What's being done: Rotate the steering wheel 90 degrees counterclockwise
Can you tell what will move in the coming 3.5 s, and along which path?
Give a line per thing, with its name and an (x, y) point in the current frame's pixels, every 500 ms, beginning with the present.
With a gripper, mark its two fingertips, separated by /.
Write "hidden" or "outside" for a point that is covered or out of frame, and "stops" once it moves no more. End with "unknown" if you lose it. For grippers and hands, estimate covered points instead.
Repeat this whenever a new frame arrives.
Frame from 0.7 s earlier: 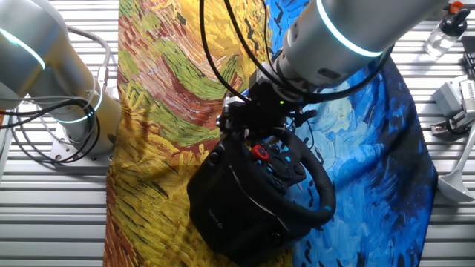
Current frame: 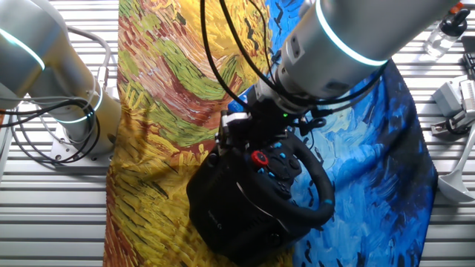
gripper: (223, 152)/(235, 152) (223, 152)/(235, 153) (219, 151)/(240, 153) (212, 139)/(248, 145) (219, 102)/(269, 125) (241, 75)/(269, 102) (251, 66)/(255, 73) (240, 49)/(240, 49)

